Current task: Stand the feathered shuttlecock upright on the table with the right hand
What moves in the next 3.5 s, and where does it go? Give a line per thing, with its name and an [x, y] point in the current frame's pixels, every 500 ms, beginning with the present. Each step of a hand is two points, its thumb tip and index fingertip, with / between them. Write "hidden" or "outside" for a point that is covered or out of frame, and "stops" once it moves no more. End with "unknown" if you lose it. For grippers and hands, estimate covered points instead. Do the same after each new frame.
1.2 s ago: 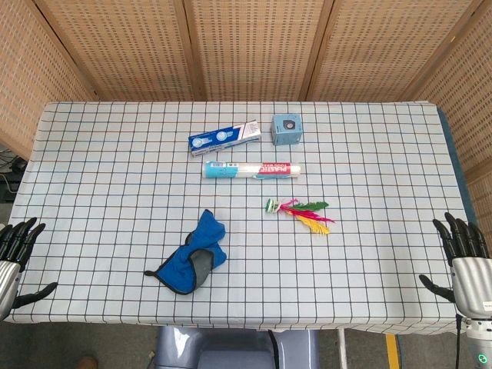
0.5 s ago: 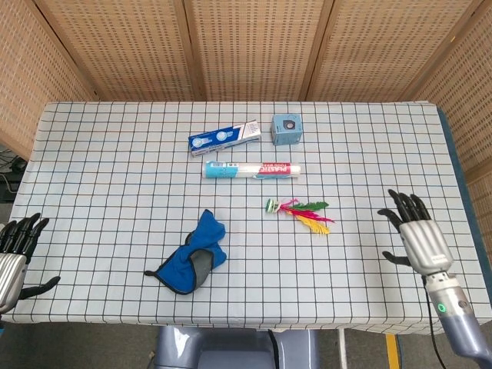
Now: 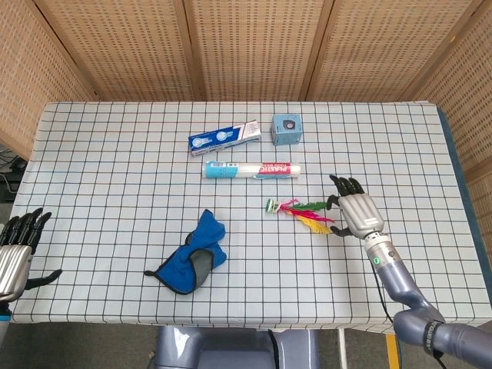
colorful feathered shuttlecock: [301, 213] [301, 213] [302, 213] [304, 210] [311, 208] [321, 213] [324, 218] [324, 218]
right robot hand: [331, 228]/[328, 208] [322, 223]/[318, 210] [323, 221]/[321, 212] [324, 214]/[322, 208] [322, 206]/[319, 197] [321, 211]/[313, 194] [330, 229]/[317, 194] [374, 245]/[374, 189]

